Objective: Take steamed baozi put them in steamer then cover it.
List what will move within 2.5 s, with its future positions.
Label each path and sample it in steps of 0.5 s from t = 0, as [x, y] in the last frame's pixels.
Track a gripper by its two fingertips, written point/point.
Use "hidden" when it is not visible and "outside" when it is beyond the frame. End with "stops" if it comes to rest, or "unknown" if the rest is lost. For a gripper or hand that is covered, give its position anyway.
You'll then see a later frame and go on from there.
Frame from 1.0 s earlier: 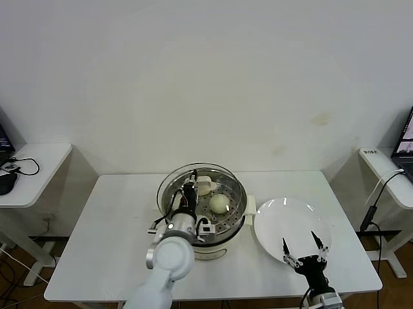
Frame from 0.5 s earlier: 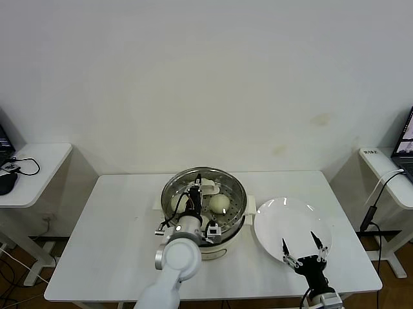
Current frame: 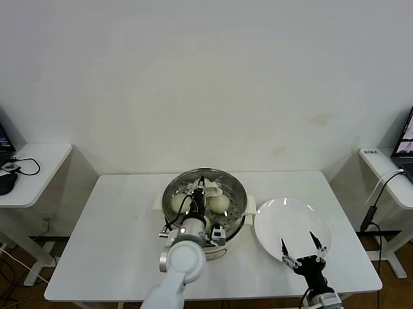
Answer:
robot's left gripper: [203, 176]/[203, 178] [205, 176]/[206, 179] [206, 173]/[208, 188] [185, 186]/[197, 206] [136, 223]/[166, 234] [105, 255]/[137, 256]
robot's right gripper: [310, 233]/[283, 239] [309, 233]/[282, 239] [308, 233]/[281, 240] [306, 237]/[280, 244] [296, 242]/[270, 250] [296, 254]/[270, 262]

